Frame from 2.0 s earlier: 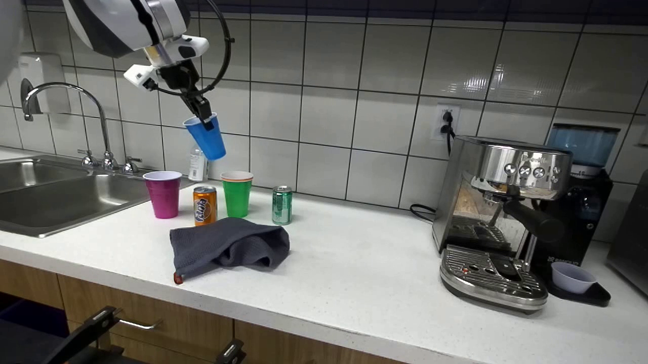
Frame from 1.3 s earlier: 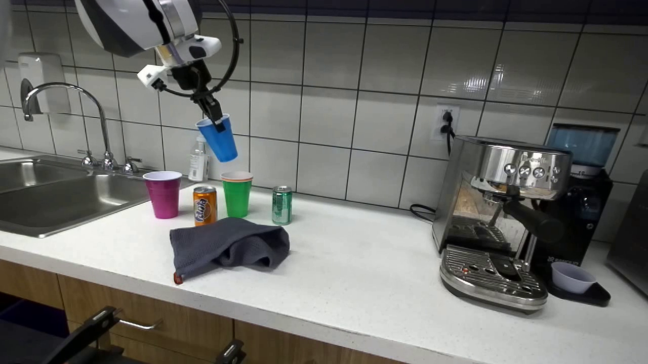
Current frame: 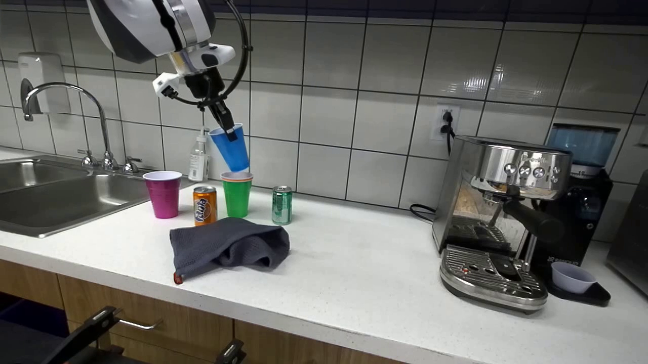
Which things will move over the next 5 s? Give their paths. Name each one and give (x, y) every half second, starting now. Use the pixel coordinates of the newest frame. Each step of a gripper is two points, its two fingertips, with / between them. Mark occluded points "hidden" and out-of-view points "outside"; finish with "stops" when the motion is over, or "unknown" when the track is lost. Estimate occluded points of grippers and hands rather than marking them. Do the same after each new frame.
blue plastic cup: (231, 148) (232, 149) (232, 150) (232, 152) (230, 158) (230, 163) (231, 166) (234, 169) (236, 173) (236, 182) (237, 191)
gripper: (234, 140)/(233, 140) (237, 142)/(236, 141) (236, 143)/(236, 143) (232, 145)/(231, 145) (231, 151)/(231, 150) (231, 157)/(230, 156) (231, 159)/(231, 159) (235, 160)/(235, 160) (237, 164)/(237, 164) (236, 167)/(236, 166) (238, 171)/(237, 166)

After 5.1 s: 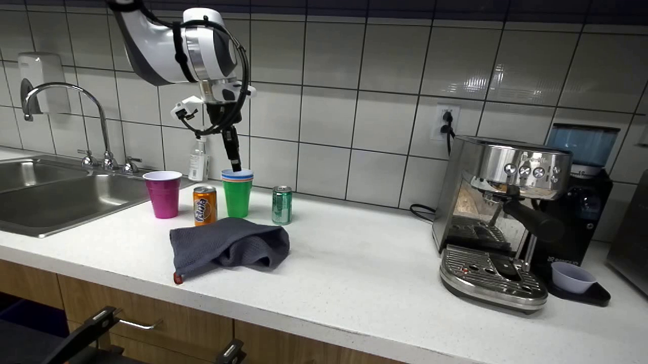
gripper: (238, 171)/(237, 166) (238, 170)/(235, 159) (229, 169)/(221, 159) (228, 169)/(219, 160) (228, 170)/(219, 160) (227, 169)/(218, 160) (216, 165)/(206, 154) (207, 167)/(195, 156) stops

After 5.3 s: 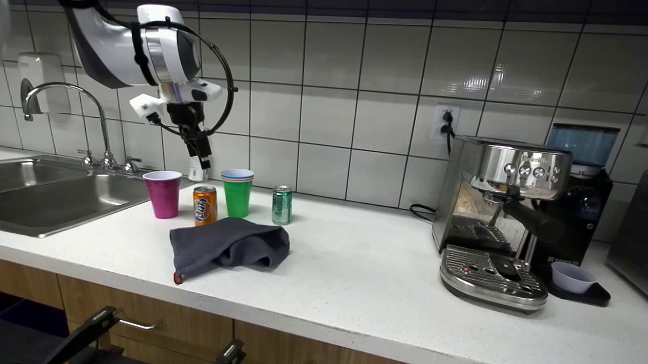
gripper: (207, 168)/(194, 157) (205, 168)/(191, 157) (189, 171)/(170, 159) (180, 174)/(158, 162) (183, 181)/(160, 170) (185, 184)/(162, 173) (185, 186)/(162, 176) (185, 189)/(162, 180) (178, 190)/(168, 185) (171, 188)/(170, 188) (168, 186)/(168, 186)

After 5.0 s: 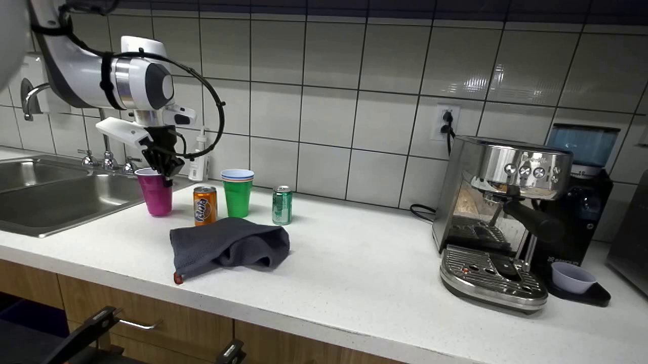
magenta plastic cup: (156, 191) (158, 177) (171, 163) (190, 154) (198, 150) (202, 147) (206, 145) (202, 144) (199, 148) (202, 153) (196, 150)
gripper: (168, 186)/(168, 186) (170, 175)/(170, 174) (181, 159)/(180, 159) (202, 151)/(201, 151) (207, 147)/(206, 147) (212, 144)/(212, 143) (214, 142)/(213, 141) (210, 141)/(210, 140) (208, 143)/(207, 143) (214, 149)/(213, 148) (208, 146)/(207, 146)

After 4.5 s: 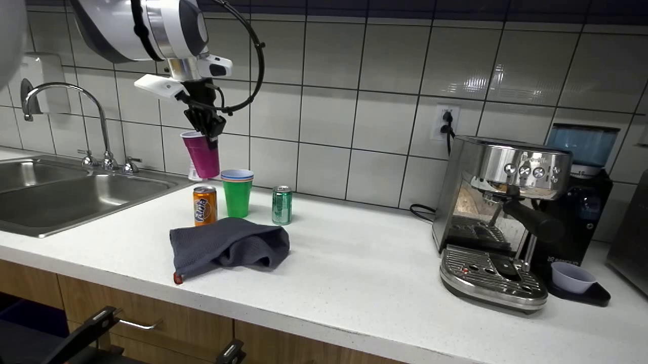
magenta plastic cup: (202, 154) (196, 151) (198, 147) (205, 144) (213, 144) (220, 143) (223, 143) (226, 145) (229, 149) (232, 151) (234, 154)
gripper: (214, 149)/(213, 148) (208, 147)/(208, 146) (209, 142)/(209, 142) (221, 140)/(220, 140) (230, 138)/(229, 138) (235, 138)/(234, 138) (237, 139)/(236, 139) (239, 140)/(239, 140) (242, 144)/(241, 144) (244, 146)/(243, 146) (247, 148)/(246, 148)

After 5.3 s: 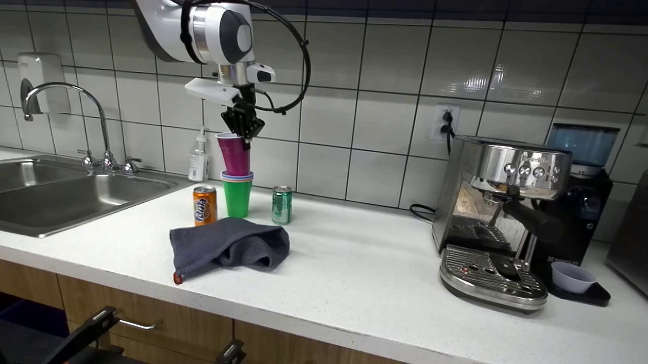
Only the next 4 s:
magenta plastic cup: (235, 156) (235, 162) (235, 169) (236, 175) (237, 189) stops
gripper: (247, 150)/(246, 150) (246, 158)/(246, 158) (245, 165)/(245, 165) (247, 169)/(243, 168) (253, 171)/(237, 164) (252, 163)/(229, 155) (247, 157)/(220, 150) (236, 158)/(206, 151) (226, 159)/(194, 152)

